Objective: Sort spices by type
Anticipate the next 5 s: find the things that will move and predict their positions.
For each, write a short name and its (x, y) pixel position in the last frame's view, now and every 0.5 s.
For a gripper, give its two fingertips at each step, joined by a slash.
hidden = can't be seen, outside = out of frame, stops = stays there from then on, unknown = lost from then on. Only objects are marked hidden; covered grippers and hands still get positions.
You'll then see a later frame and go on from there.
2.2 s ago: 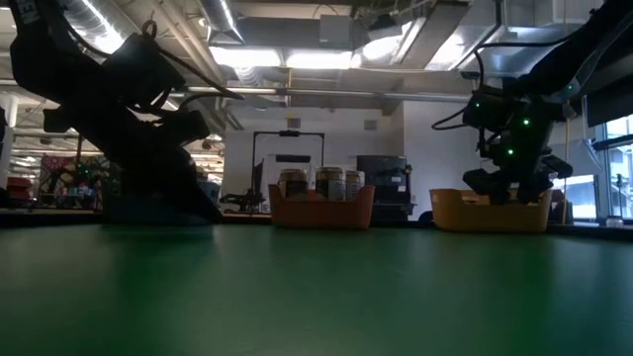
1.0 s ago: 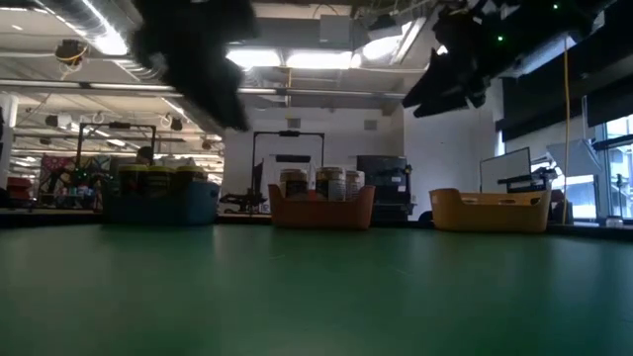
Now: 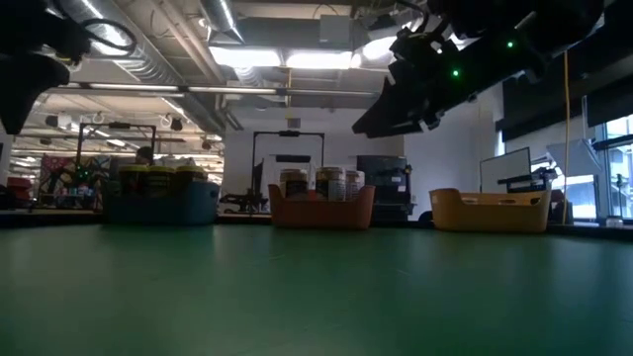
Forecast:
green spice jar with black cap: hidden hidden hidden hidden (102, 144) (207, 149) (263, 151) (274, 145) (264, 157) (255, 172) (260, 182)
robot's left gripper: (10, 132)/outside outside outside outside (58, 132)/(18, 128) (222, 128)/(209, 120) (257, 136)/(245, 131) (265, 132)/(254, 125) (260, 135)/(250, 130) (253, 156)/(244, 155) (275, 148)/(266, 147)
robot's right gripper: (353, 128)/(367, 134) (351, 123)/(365, 129) (351, 123)/(365, 129) (350, 123)/(362, 130) (348, 92)/(351, 116) (323, 93)/(324, 114) (298, 149)/(298, 149) (303, 175)/(303, 175) (316, 204)/(316, 204) (297, 161)/(298, 162) (284, 209)/(285, 209)

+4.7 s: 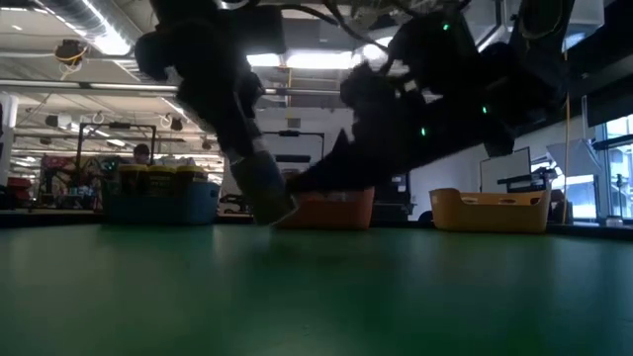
green spice jar with black cap: (256, 174) (262, 188) (262, 189) (260, 189) (256, 189) (257, 189) (257, 189) (258, 189) (265, 185) (292, 163) (370, 107)
robot's left gripper: (260, 153)/(249, 153) (280, 163)/(272, 164) (279, 163)/(269, 165) (269, 154)/(246, 157) (218, 132)/(196, 123) (227, 159)/(210, 147) (225, 184)/(207, 180) (234, 189)/(217, 188) (233, 194)/(215, 195) (232, 195)/(214, 197) (225, 193)/(199, 193)
robot's right gripper: (289, 185)/(290, 186) (284, 211)/(285, 211) (285, 213)/(286, 212) (284, 208)/(294, 208) (300, 139)/(310, 151) (243, 116)/(263, 130) (226, 128)/(253, 146) (233, 165)/(261, 176) (233, 195)/(259, 199) (241, 198)/(256, 199) (372, 76)/(373, 96)

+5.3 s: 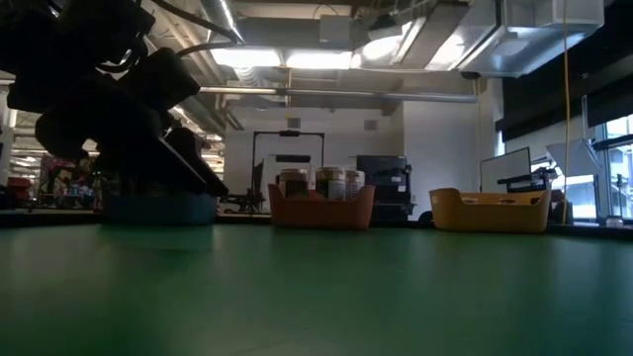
robot's left gripper: (225, 193)/(203, 189) (238, 172)/(220, 158) (239, 170)/(221, 156) (239, 171)/(221, 156) (244, 160)/(227, 143) (216, 84)/(169, 48) outside outside outside outside outside
robot's right gripper: outside outside outside outside outside outside (529, 20)/(529, 30) (518, 22)/(522, 35) (530, 50)/(527, 57) (536, 62)/(531, 66) (540, 64)/(534, 69)

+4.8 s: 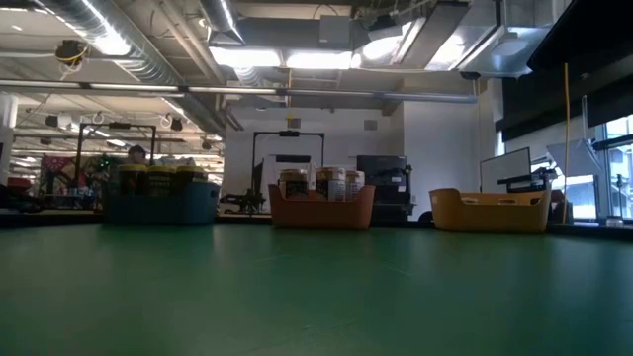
green spice jar with black cap: hidden hidden hidden hidden hidden hidden hidden hidden hidden (70, 114) (283, 117)
robot's left gripper: outside outside outside outside outside outside outside outside outside (131, 109)/(92, 87) (292, 108)/(290, 92)
robot's right gripper: (535, 61)/(531, 66) (544, 67)/(535, 69) (545, 64)/(533, 68) (538, 55)/(526, 63) (512, 38)/(504, 43) (466, 42)/(474, 43) (463, 47)/(471, 50) (464, 48)/(471, 51) (472, 56)/(471, 49) (501, 102)/(495, 72) (525, 179)/(523, 135)

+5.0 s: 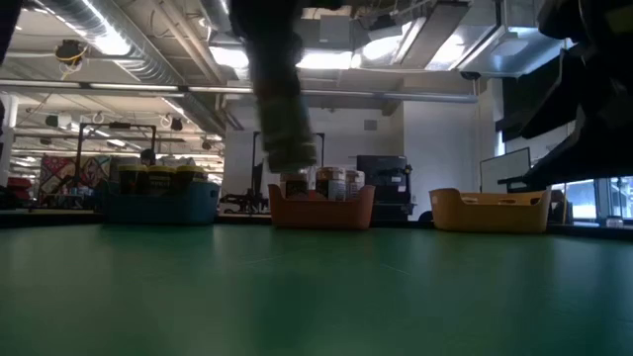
green spice jar with black cap: (283, 117) (316, 182) (325, 184) (329, 186) (329, 186) (336, 179) (343, 173) (350, 166) (596, 15) hidden hidden
robot's left gripper: (292, 108)/(290, 92) (333, 171)/(329, 167) (310, 144)/(300, 131) (239, 95)/(211, 76) (182, 137)/(132, 105) (167, 168)/(113, 141) (175, 167)/(127, 145) (176, 167)/(131, 145) (176, 166)/(131, 145) (178, 164)/(132, 142) (188, 149)/(143, 122)
robot's right gripper: (525, 179)/(523, 135) (522, 179)/(521, 137) (520, 182)/(519, 140) (495, 213)/(495, 174) (398, 145)/(395, 124) (311, 103)/(329, 119) (306, 179)/(324, 183) (335, 160)/(340, 166) outside/(542, 33) outside outside

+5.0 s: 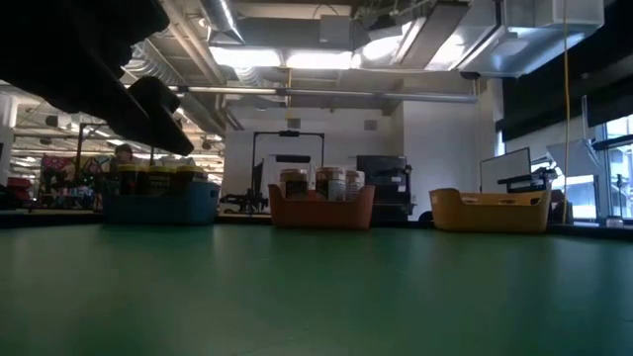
robot's left gripper: (188, 149)/(143, 122) (186, 151)/(144, 119) (198, 143)/(160, 112) (233, 75)/(186, 46) (58, 76)/outside outside outside outside outside (151, 181)/(126, 179) (297, 210)/(286, 216)
robot's right gripper: outside outside outside outside/(460, 7) (393, 112)/(410, 89) (364, 117)/(386, 90) (356, 115)/(381, 89) (357, 119)/(382, 96) (406, 125)/(412, 98) (465, 139)/(460, 96) (489, 164)/(495, 143)

